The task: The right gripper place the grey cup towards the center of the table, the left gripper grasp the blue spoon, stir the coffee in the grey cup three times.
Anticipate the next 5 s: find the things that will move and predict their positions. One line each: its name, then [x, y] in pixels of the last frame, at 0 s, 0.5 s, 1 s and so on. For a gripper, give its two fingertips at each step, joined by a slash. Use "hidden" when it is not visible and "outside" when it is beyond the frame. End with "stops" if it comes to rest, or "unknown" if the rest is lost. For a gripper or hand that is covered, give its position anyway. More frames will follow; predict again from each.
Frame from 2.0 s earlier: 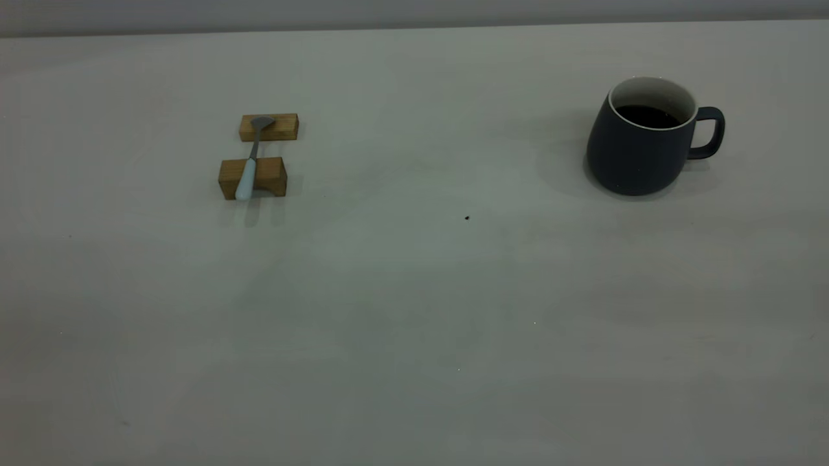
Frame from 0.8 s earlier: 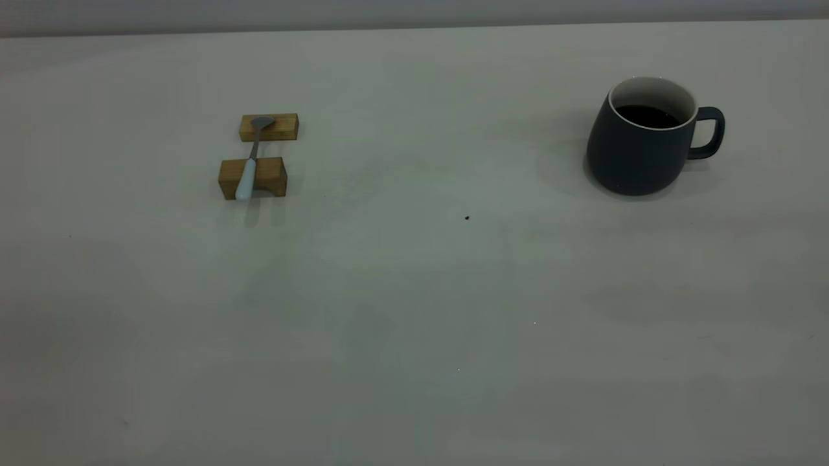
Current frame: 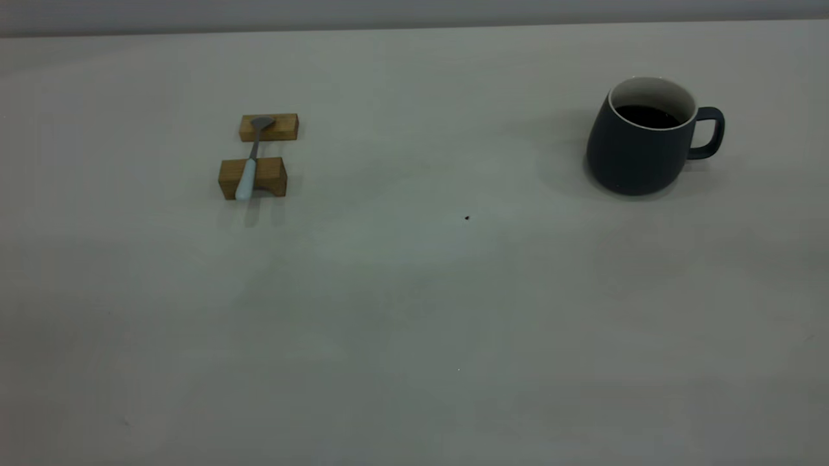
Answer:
dark grey cup of coffee: [646, 136] [646, 136] [646, 136] [646, 136] [646, 136] [645, 136] [619, 135] [529, 155] [480, 166] [473, 164] [473, 164]
robot's right gripper: outside outside outside [771, 81]/[783, 23] [742, 119]/[741, 67] [718, 140]/[712, 90] [677, 138]/[675, 123] [582, 157]/[582, 144] [523, 168]/[525, 155] [526, 172]/[534, 135] [643, 16]/outside

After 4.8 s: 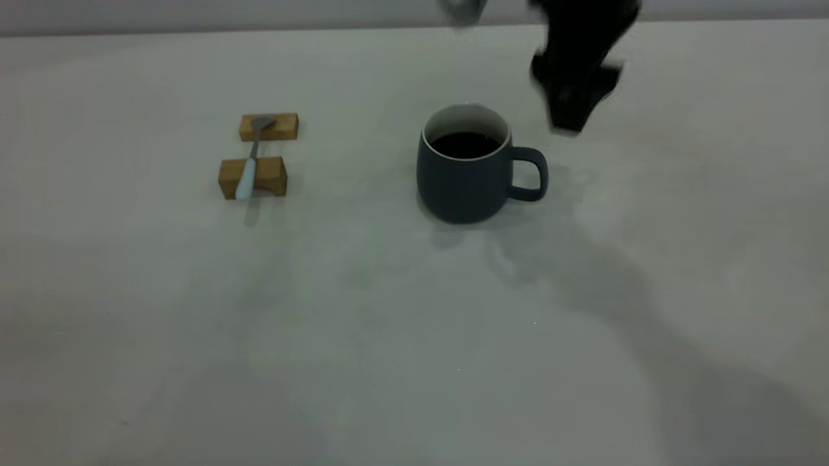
robot's left gripper: outside outside outside outside outside outside outside outside outside/[2, 44] [171, 149]/[230, 148] [212, 186]/[267, 185]
robot's right gripper: [568, 124]/[583, 66] outside outside outside outside stops

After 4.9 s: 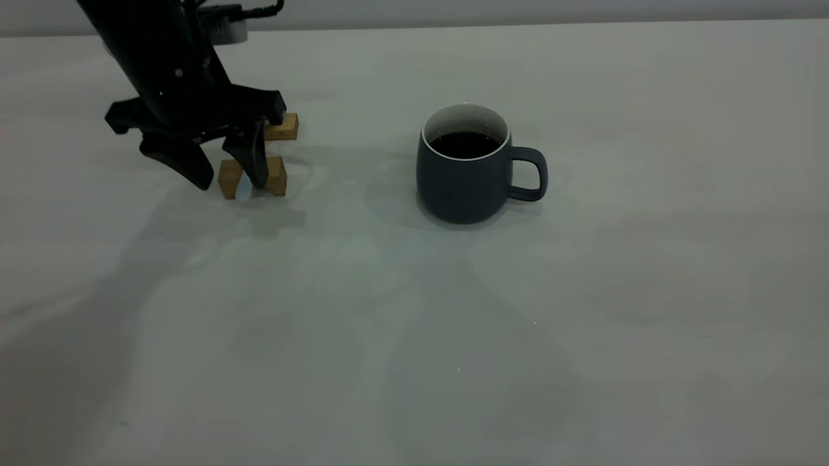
blue-handled spoon: [253, 159] hidden hidden hidden hidden [493, 99] [488, 108] [482, 118] [492, 118] [503, 119] [506, 120]
robot's left gripper: [209, 182]/[265, 180] [237, 201]/[271, 199] [248, 120]/[263, 117] outside [541, 9]/outside [524, 100]/[528, 88] [542, 99]/[545, 86] [514, 111]/[518, 99] [522, 110]/[527, 98] [498, 98]/[503, 85] [529, 125]/[536, 113]

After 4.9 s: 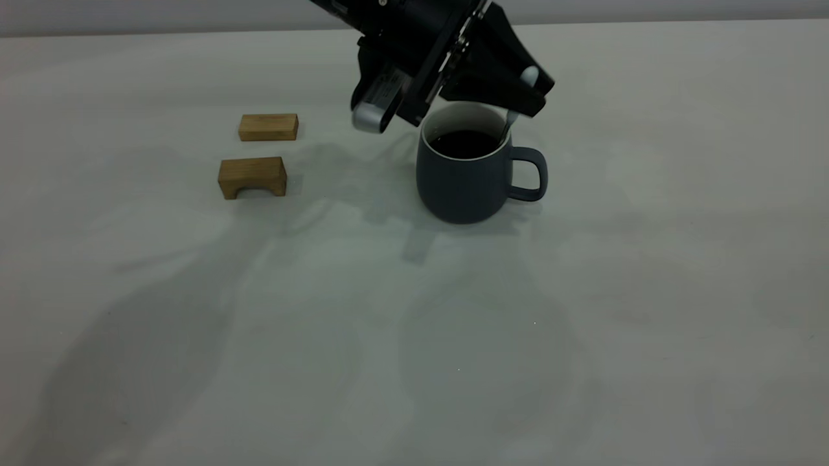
blue-handled spoon: [510, 119] [492, 124] [478, 132] [479, 149] stops
robot's left gripper: [540, 111]/[547, 98] [480, 125]/[486, 114] [510, 124]/[517, 111] [502, 140]/[523, 105] [367, 57]/[414, 30] outside outside outside outside outside outside

